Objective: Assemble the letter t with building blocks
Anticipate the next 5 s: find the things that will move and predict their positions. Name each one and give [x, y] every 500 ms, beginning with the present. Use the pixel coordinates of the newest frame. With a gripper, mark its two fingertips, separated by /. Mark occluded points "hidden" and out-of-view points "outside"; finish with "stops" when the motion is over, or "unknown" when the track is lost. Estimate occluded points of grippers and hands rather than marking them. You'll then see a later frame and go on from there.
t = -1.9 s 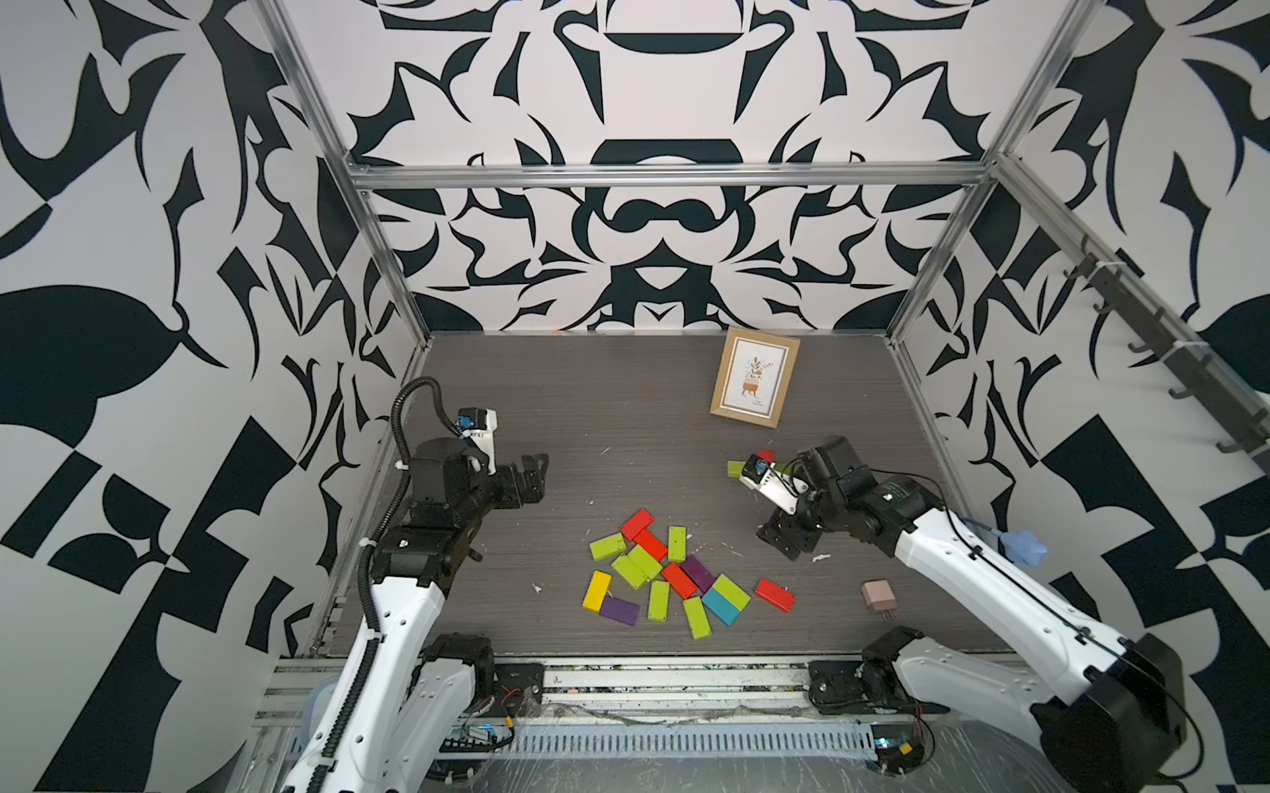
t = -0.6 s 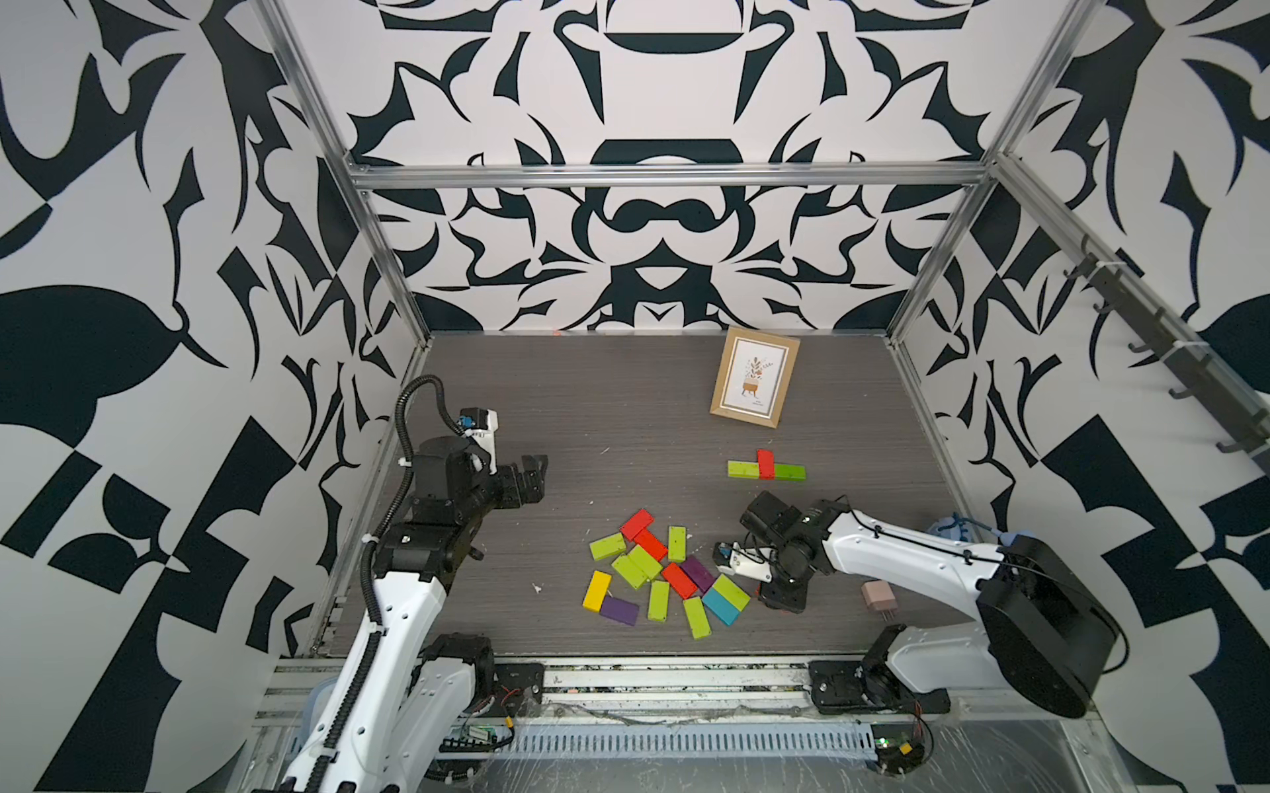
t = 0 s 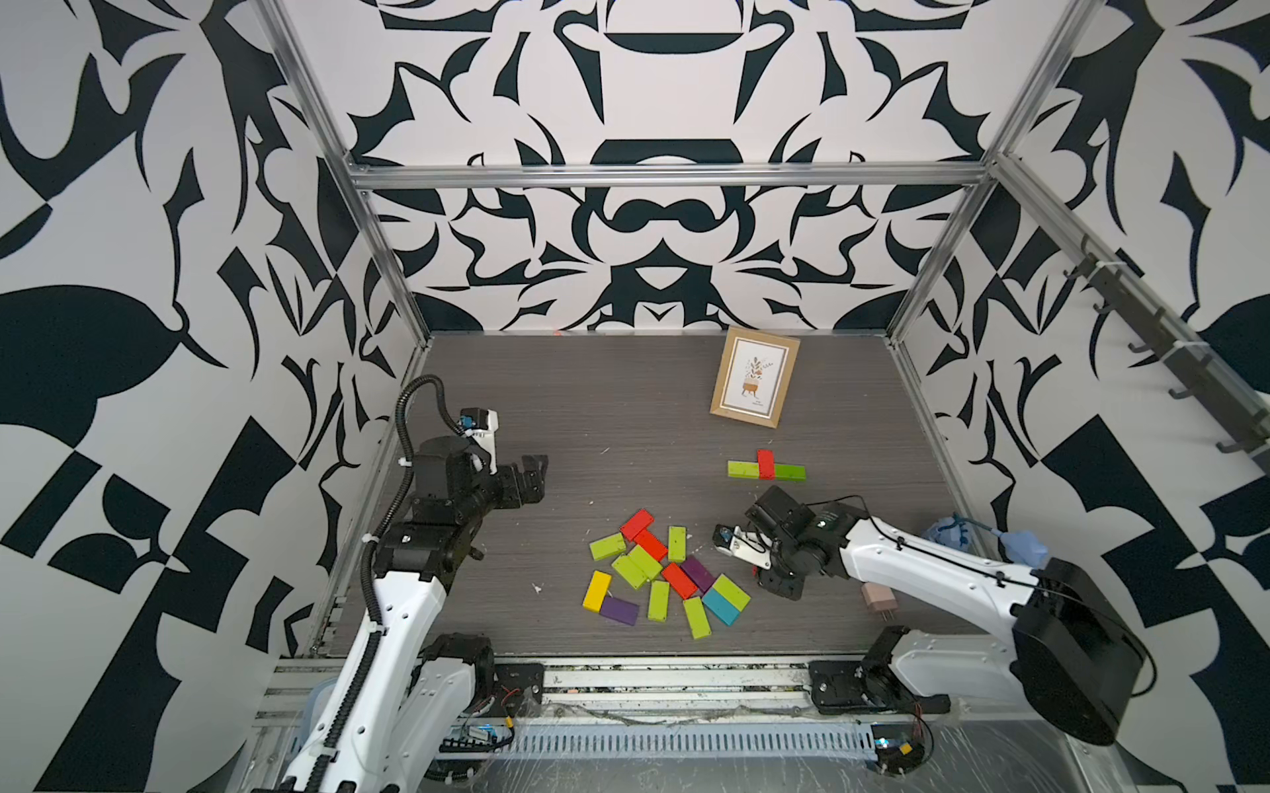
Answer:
robot's right gripper: [764, 580]/[768, 565] [751, 501]/[762, 490] [756, 492]/[770, 488] [763, 505]/[778, 504] [761, 513]/[775, 513] [762, 505]/[776, 506] [758, 500]/[771, 500] stops

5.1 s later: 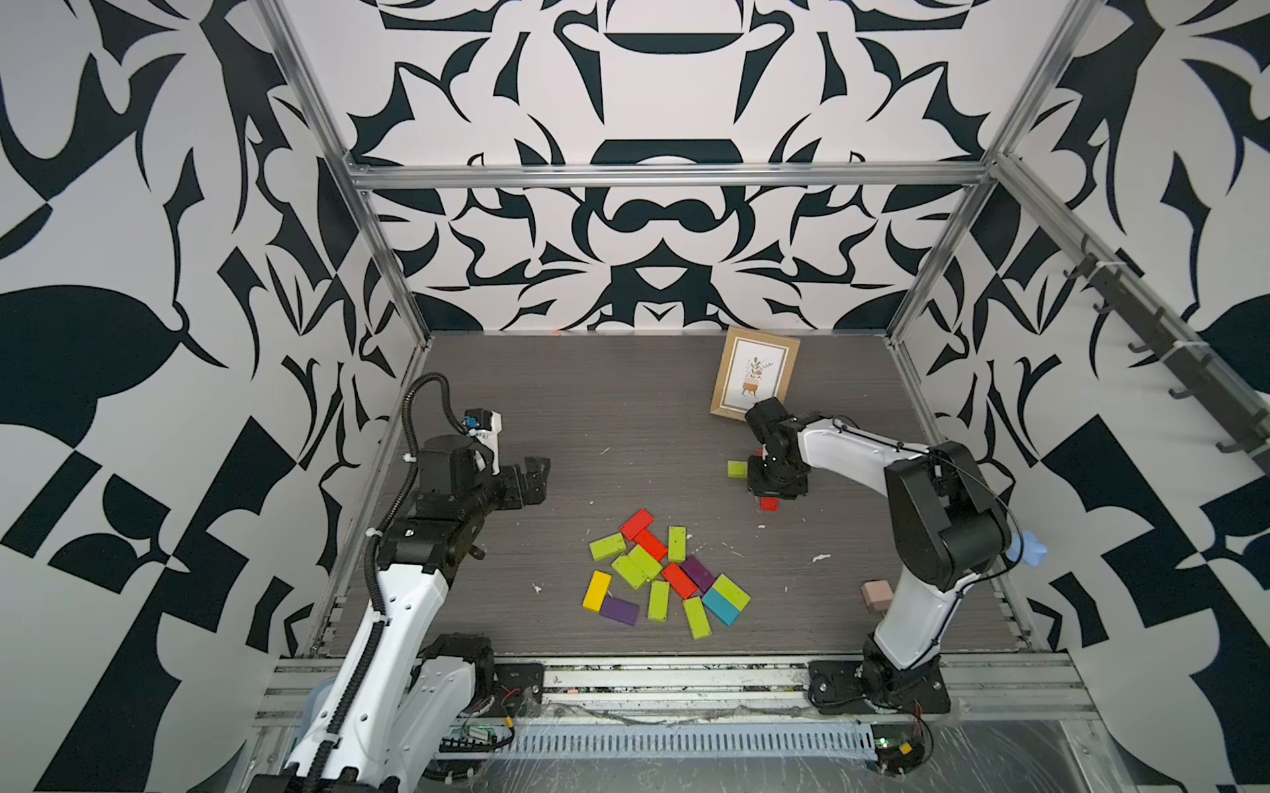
robot's right gripper: [762, 492]/[775, 494] [759, 489]/[774, 491] [756, 489]/[778, 491] [754, 478]/[786, 480] [741, 517]/[772, 513] [727, 578]/[755, 568] [725, 587]/[748, 579] [722, 591]/[744, 582] [726, 591]/[744, 584] [742, 577]/[767, 571] [741, 586]/[770, 575]

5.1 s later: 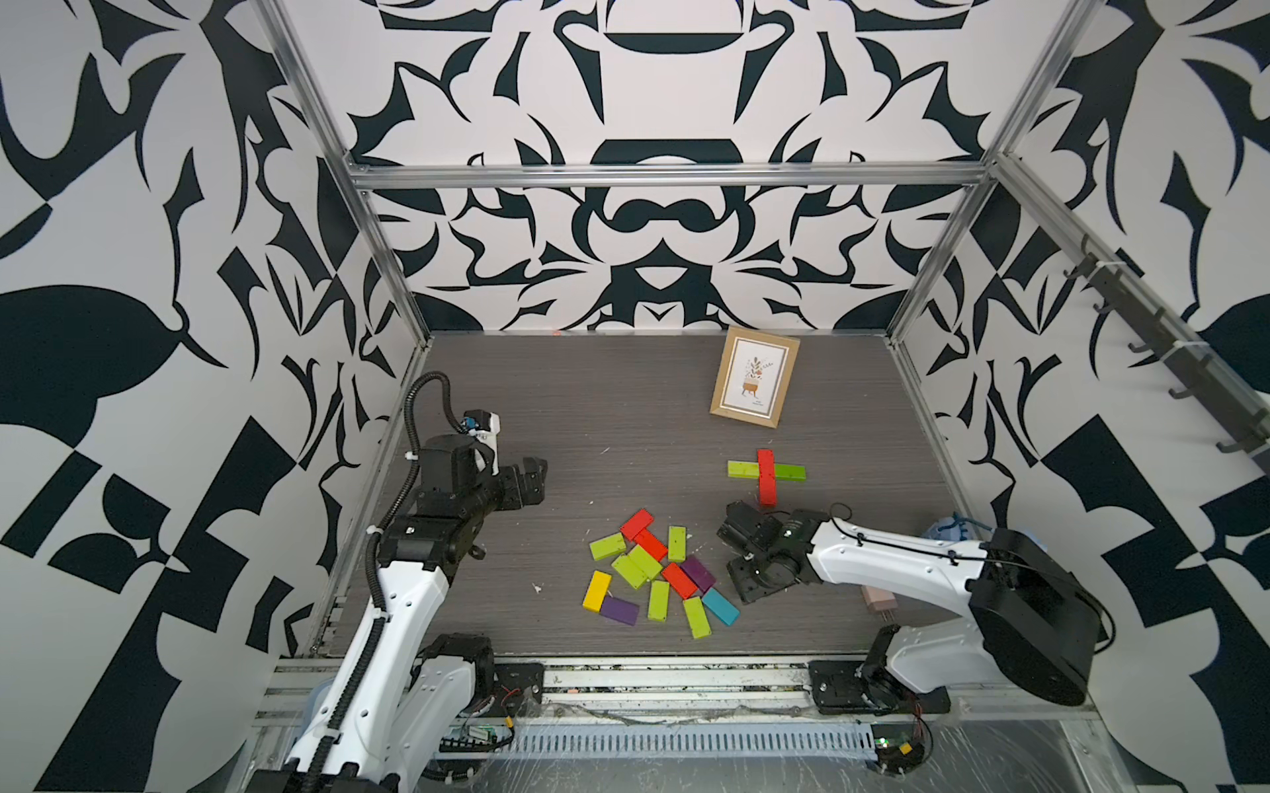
robot's right gripper: [740, 587]/[769, 575] [735, 580]/[756, 570] [746, 586]/[763, 578] [754, 568]/[768, 566] [775, 546]/[789, 547] [765, 542]/[779, 543] [762, 539]/[776, 540] [763, 536]/[778, 537] stops

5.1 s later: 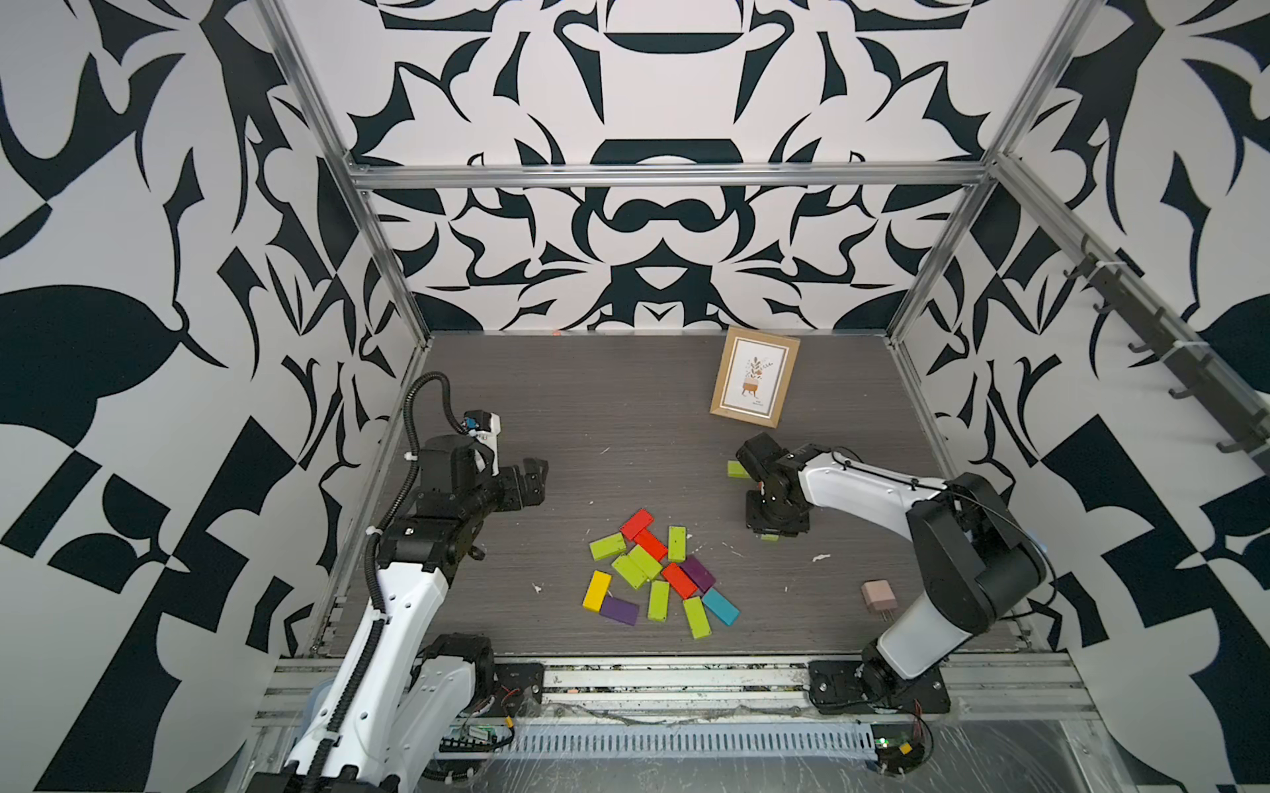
robot's right gripper: [762, 528]/[776, 530] [762, 526]/[776, 528] [762, 526]/[776, 528] [760, 523]/[777, 524] [757, 517]/[779, 520] [759, 515]/[781, 518] [761, 515]/[782, 517] [759, 515]/[780, 516] [755, 509]/[786, 509] [742, 508]/[771, 502] [719, 577]/[743, 563]

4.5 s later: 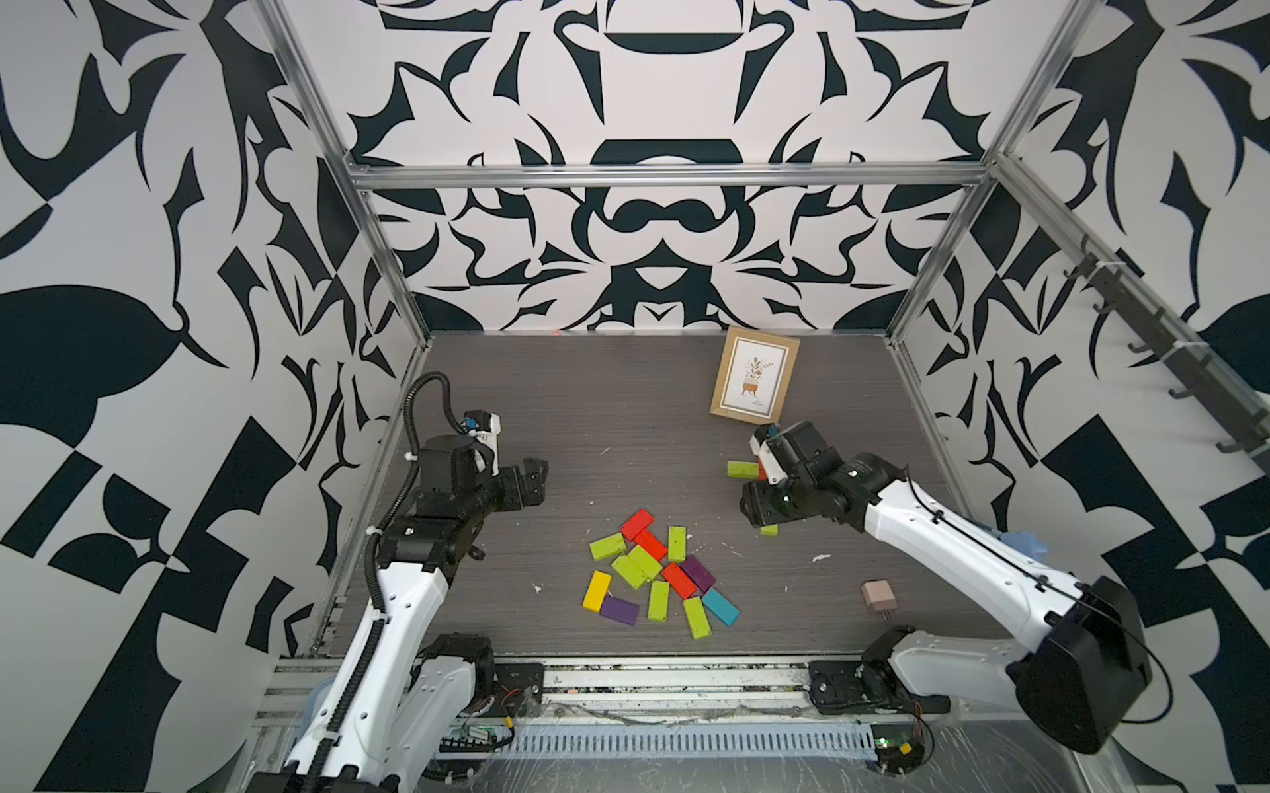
robot's left gripper: [494, 469]/[545, 465] [493, 469]/[545, 465] [493, 468]/[545, 464] [506, 464]/[556, 468] [538, 466]/[579, 483] [552, 473]/[590, 500] stops
robot's right gripper: [742, 508]/[771, 502] [719, 577]/[743, 563] [720, 593]/[744, 579] [716, 606]/[739, 589] [712, 612]/[734, 595] [718, 605]/[733, 593] [722, 602]/[734, 593] [717, 576]/[729, 566] [732, 548]/[739, 533] [785, 528]/[787, 511] [808, 530]/[808, 514]

